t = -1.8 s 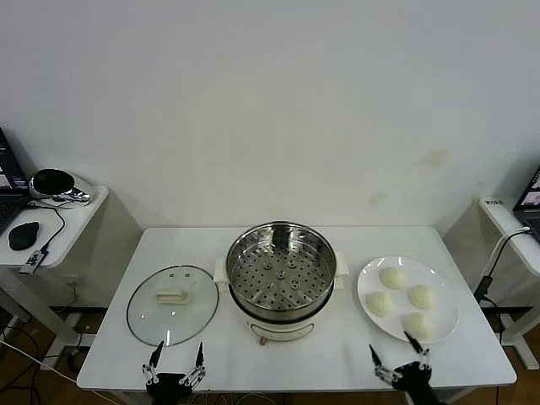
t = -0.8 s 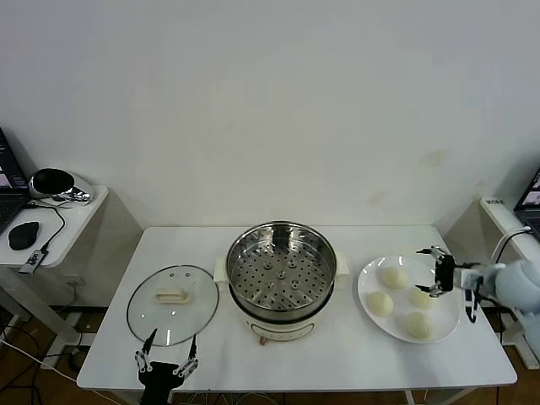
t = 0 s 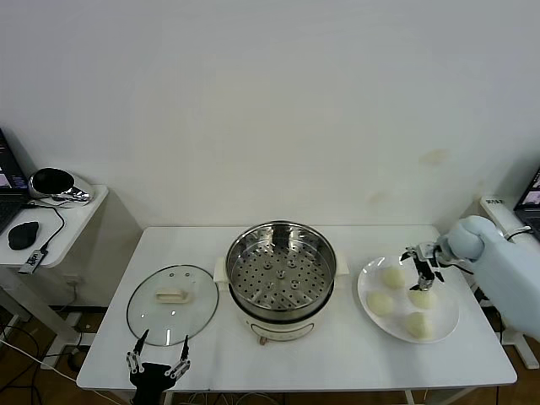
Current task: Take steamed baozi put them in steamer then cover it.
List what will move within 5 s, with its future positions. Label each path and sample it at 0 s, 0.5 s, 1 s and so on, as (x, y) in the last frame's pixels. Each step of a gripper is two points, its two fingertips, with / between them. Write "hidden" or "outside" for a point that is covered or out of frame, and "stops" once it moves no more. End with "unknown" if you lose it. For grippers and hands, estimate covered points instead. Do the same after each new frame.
white baozi: (393, 278) (393, 278) (393, 278) (373, 253) (352, 228) (331, 218) (308, 230) (286, 242) (276, 248) stops
robot's left gripper: (149, 329)/(188, 335) (148, 328)/(188, 334) (149, 328)/(188, 334) (150, 326)/(189, 332) (151, 322)/(190, 329) (147, 320)/(186, 326) stops
robot's right gripper: (400, 261)/(409, 288) (394, 263)/(402, 288) (395, 268)/(401, 285) (398, 249)/(403, 265) (360, 209)/(367, 225) (296, 217)/(309, 232) (270, 236)/(286, 246) (269, 241)/(291, 248) (275, 222)/(303, 237) (350, 216)/(367, 246) (392, 253)/(404, 284)

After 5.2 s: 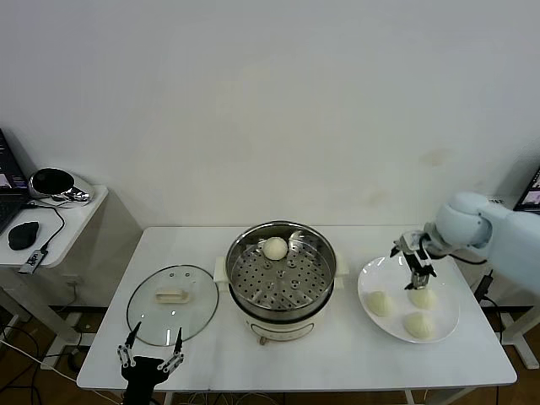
white baozi: (380, 303) (380, 303) (380, 303) (383, 295) (382, 269) (336, 231) (277, 245) (259, 264) (254, 271) stops
robot's right gripper: (397, 264)/(408, 294) (389, 284)/(400, 313) (377, 290)/(387, 316) (383, 293)/(389, 310) (384, 243)/(390, 262) (317, 219)/(322, 240) (271, 242)/(273, 261) (259, 258)/(260, 277) (260, 249)/(262, 278) (321, 237)/(330, 269) (399, 260)/(415, 292)

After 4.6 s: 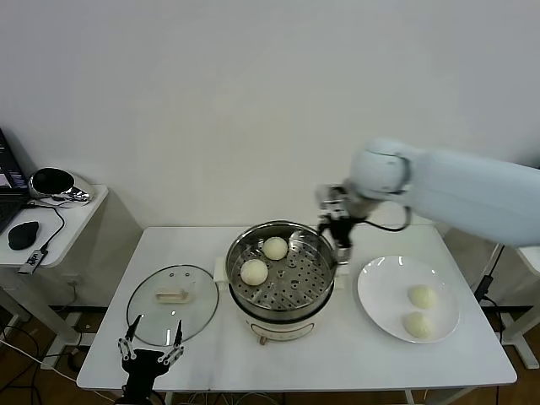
white baozi: (418, 325) (418, 325) (418, 325) (418, 325) (418, 325) (415, 309) (388, 262) (327, 233) (288, 258) (281, 278) (283, 290)
robot's left gripper: (141, 314)/(182, 320) (142, 318)/(182, 324) (138, 322)/(179, 328) (136, 323)/(176, 328) (136, 323)/(176, 328) (135, 322)/(176, 327) (135, 320)/(176, 325) (129, 318)/(170, 322) (124, 319)/(166, 322) stops
robot's right gripper: (339, 238)/(351, 270) (407, 268)/(423, 300) (423, 299)/(440, 331) (418, 307)/(433, 337) (415, 313)/(426, 337) (415, 304)/(424, 324) (385, 234)/(393, 254) (311, 223)/(323, 242) (272, 258)/(292, 271) (274, 283)/(297, 290) (271, 275)/(303, 285)

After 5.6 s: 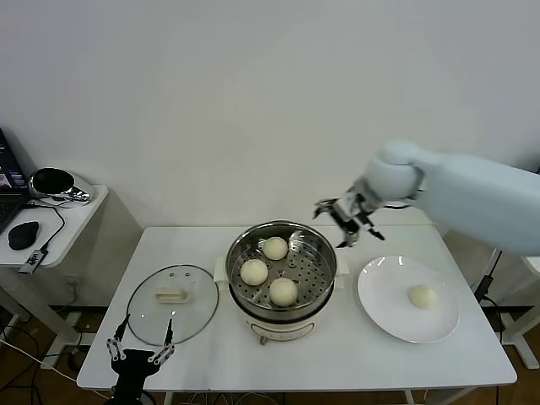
white baozi: (423, 296) (423, 296) (423, 296) (423, 296) (423, 296) (419, 280) (382, 239) (321, 236) (302, 255) (303, 263) (305, 266)
robot's left gripper: (131, 313)/(172, 318) (136, 313)/(177, 319) (133, 314)/(174, 320) (128, 314)/(169, 320) (127, 316)/(169, 321) (127, 314)/(168, 319) (129, 308)/(170, 313) (125, 306)/(167, 311) (121, 304)/(163, 308) stops
robot's right gripper: (331, 216)/(349, 245) (406, 237)/(417, 268) (425, 265)/(435, 294) (424, 279)/(432, 308) (424, 284)/(430, 307) (424, 275)/(429, 295) (379, 221)/(384, 242) (317, 223)/(320, 244) (303, 246)/(306, 267) (306, 252)/(309, 274) (302, 236)/(304, 267)

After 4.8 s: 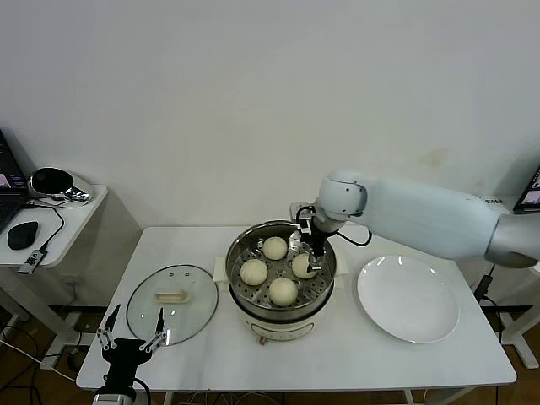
glass lid with cream handle: (173, 305) (173, 305) (173, 305) (173, 305) (173, 305) (173, 305) (174, 303) (168, 297) (150, 282) (170, 267) (221, 259)
robot's left gripper: (121, 303)/(163, 307) (122, 303)/(164, 306) (120, 304)/(163, 306) (119, 291)/(152, 305) (150, 280)/(162, 301) (166, 271)/(170, 291) (170, 264)/(173, 280) (169, 269)/(170, 273) (143, 255)/(144, 257) (154, 230)/(156, 232) (215, 226)/(216, 228)
robot's right gripper: (305, 241)/(309, 270) (297, 221)/(291, 253) (323, 202)/(298, 227) (416, 250)/(381, 260) (478, 292)/(438, 293) (507, 310)/(463, 308) (511, 317)/(466, 314) (508, 317)/(463, 315) (497, 313)/(454, 313) (478, 312)/(436, 314) (469, 313)/(427, 315)

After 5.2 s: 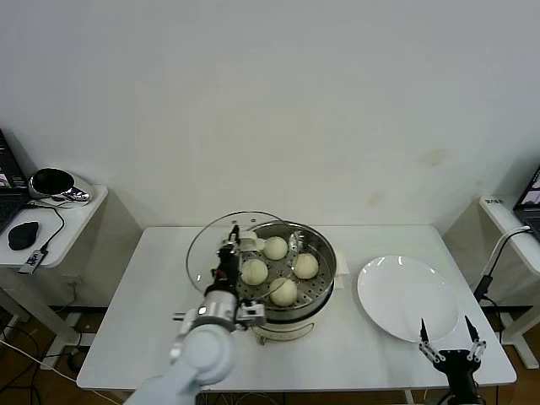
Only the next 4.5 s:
glass lid with cream handle: (242, 257) (260, 260) (277, 262) (281, 263) stops
robot's left gripper: (236, 224)/(236, 226) (267, 224)/(267, 226) (279, 228)/(279, 230) (282, 233)/(283, 235) (281, 233)/(281, 236) (279, 232)/(280, 240) (260, 233)/(273, 257) (195, 276)/(232, 292) (166, 320)/(205, 324) (158, 342)/(197, 343)
robot's right gripper: (465, 315)/(423, 317) (461, 319)/(420, 321) (459, 320)/(419, 322) (458, 321)/(418, 323) (455, 322)/(415, 325) (450, 322)/(411, 325) (445, 323)/(407, 327) (431, 324)/(394, 329) (405, 334)/(370, 342) (386, 339)/(352, 348)

